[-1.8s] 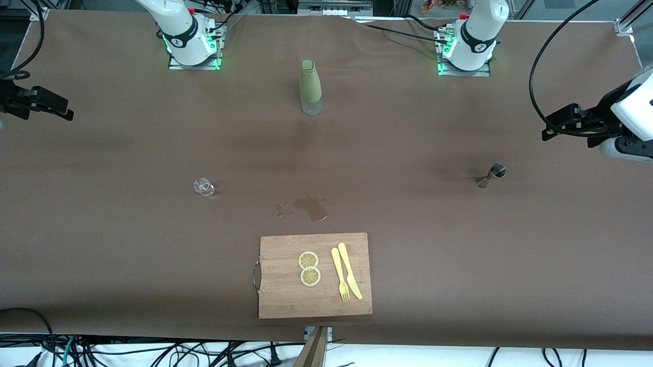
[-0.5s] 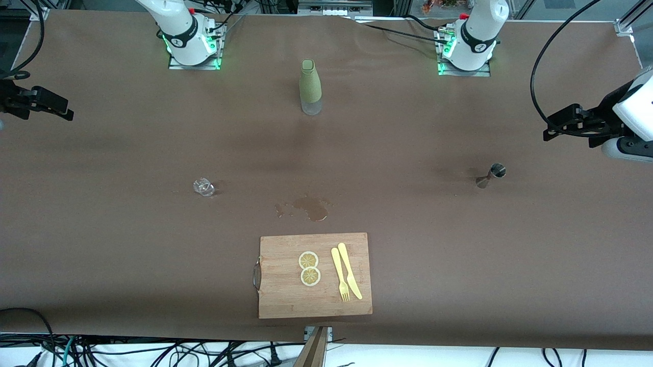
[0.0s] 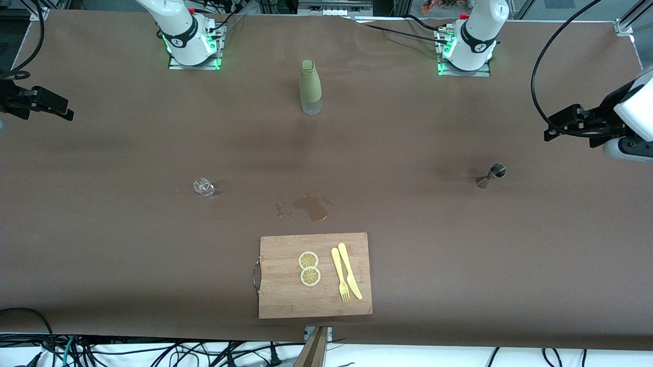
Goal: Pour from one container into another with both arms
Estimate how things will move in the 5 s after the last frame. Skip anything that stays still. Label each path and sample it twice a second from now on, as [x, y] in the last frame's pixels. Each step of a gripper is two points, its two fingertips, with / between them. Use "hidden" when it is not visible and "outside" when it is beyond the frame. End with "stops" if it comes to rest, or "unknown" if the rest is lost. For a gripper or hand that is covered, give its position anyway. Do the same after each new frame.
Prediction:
robot's left gripper: [547, 137]/[588, 142] [548, 136]/[590, 144] [574, 134]/[613, 154] [585, 129]/[606, 162] [565, 139]/[567, 174] [535, 152]/[532, 183] [522, 160]/[522, 188] [505, 164]/[507, 189] [491, 166]/[493, 191] [485, 164]/[487, 189] [483, 168]/[484, 185]
robot's right gripper: [29, 116]/[70, 117] [29, 116]/[70, 117] [29, 116]/[70, 117] [31, 116]/[72, 117] [60, 123]/[94, 116] [99, 147]/[116, 121] [127, 171]/[129, 140] [162, 192]/[159, 163] [188, 198]/[187, 172] [206, 196]/[204, 171] [211, 195]/[209, 172]

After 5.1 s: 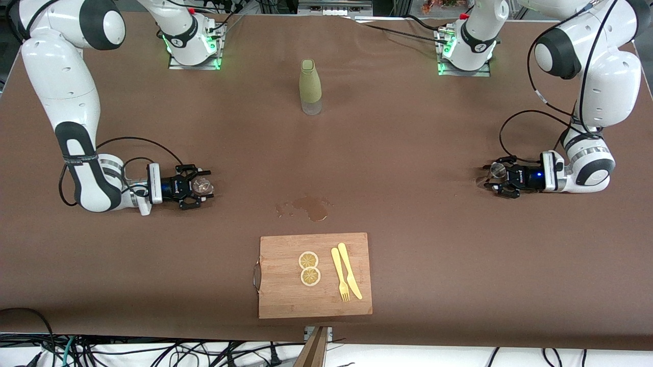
small clear glass: [204, 188] [207, 188] [211, 189] [218, 190] [238, 190] [261, 190] [292, 190] [307, 200] [312, 208] [307, 211] [311, 208]
metal jigger: [491, 175] [490, 174] [489, 173] [486, 173] [474, 179] [446, 189] [405, 199] [372, 205] [352, 206] [335, 206] [327, 206]
robot's left gripper: [484, 169]/[485, 185] [485, 170]/[486, 183] [485, 172]/[485, 181] [482, 173]/[482, 179] [470, 179]/[470, 184] [445, 189]/[445, 195] [402, 201]/[403, 207] [368, 205]/[369, 212] [350, 207]/[351, 213] [333, 206]/[335, 213] [325, 207]/[327, 213]
robot's right gripper: [213, 194]/[210, 173] [217, 187]/[216, 181] [220, 187]/[219, 184] [236, 189]/[236, 185] [258, 187]/[257, 183] [279, 187]/[277, 183] [310, 189]/[310, 184] [324, 207]/[324, 202] [328, 216]/[329, 212] [316, 228]/[318, 224] [320, 224]/[323, 221]

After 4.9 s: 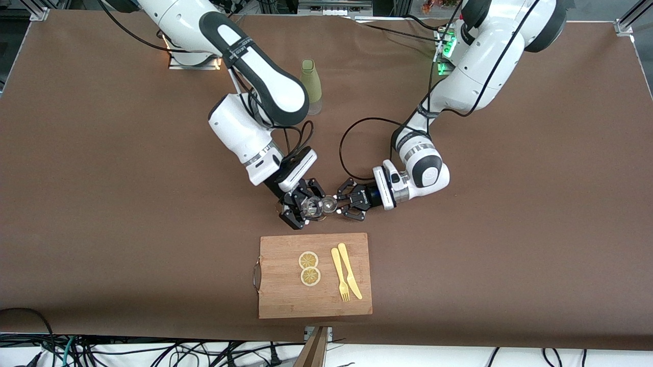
small clear glass: [311, 208] [311, 206] [314, 203] [316, 201] [317, 202] [317, 202] [317, 203] [318, 202] [315, 202] [301, 206] [273, 209]
metal jigger: [328, 206] [327, 206] [327, 206] [328, 207] [328, 208] [328, 208] [328, 208] [328, 208] [331, 208] [350, 209] [393, 203]
robot's left gripper: [326, 206]/[328, 213] [325, 207]/[326, 213] [325, 207]/[326, 213] [325, 208]/[327, 214] [326, 208]/[327, 214] [325, 208]/[327, 215] [325, 208]/[327, 215] [325, 208]/[327, 215] [325, 209]/[327, 215] [339, 215]/[341, 222] [388, 207]/[390, 213]
robot's right gripper: [319, 226]/[321, 222] [318, 225]/[319, 222] [320, 219]/[321, 216] [322, 218]/[323, 215] [322, 218]/[322, 215] [321, 219]/[321, 216] [322, 219]/[322, 216] [321, 219]/[322, 217] [322, 218]/[324, 215] [322, 218]/[324, 214] [286, 224]/[288, 220]

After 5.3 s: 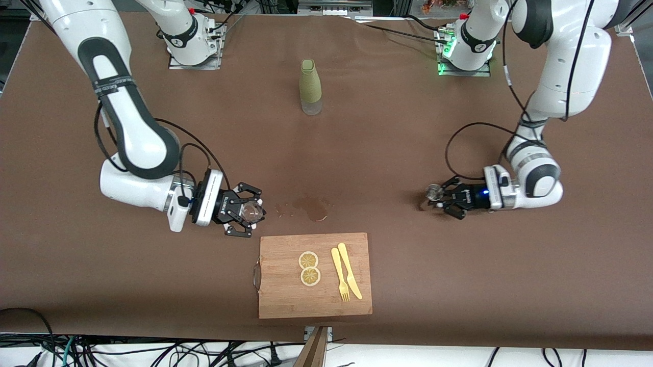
small clear glass: [251, 211] [220, 208] [202, 198] [194, 189] [191, 183] stops
metal jigger: [430, 197] [478, 179] [492, 173] stops
robot's left gripper: [427, 198]/[428, 204] [476, 179]/[476, 185] [487, 171]/[487, 176] [491, 171]/[491, 177] [488, 172]/[488, 178] [491, 174]/[491, 183] [506, 177]/[505, 203] [530, 182]/[532, 209] [541, 177]/[556, 198] [534, 168]/[563, 177] [534, 151]/[571, 157]
robot's right gripper: [269, 220]/[270, 216] [240, 213]/[240, 209] [216, 199]/[216, 195] [207, 188]/[207, 184] [205, 195]/[203, 175] [194, 198]/[193, 172] [157, 191]/[154, 164] [122, 181]/[120, 149] [95, 159]/[103, 125] [75, 144]/[100, 119] [65, 143]/[102, 130]

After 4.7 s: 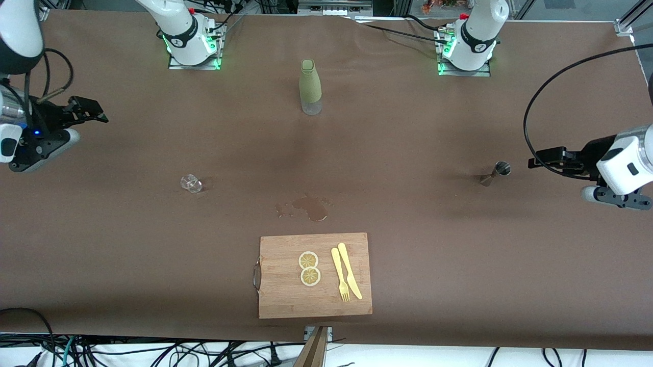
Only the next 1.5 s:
robot's left gripper: [530, 164]/[562, 170] [537, 148]/[575, 154] [550, 149]/[590, 154] [557, 151]/[598, 154]
robot's right gripper: [73, 140]/[104, 120] [61, 147]/[98, 135] [55, 141]/[95, 136] [50, 126]/[90, 122]

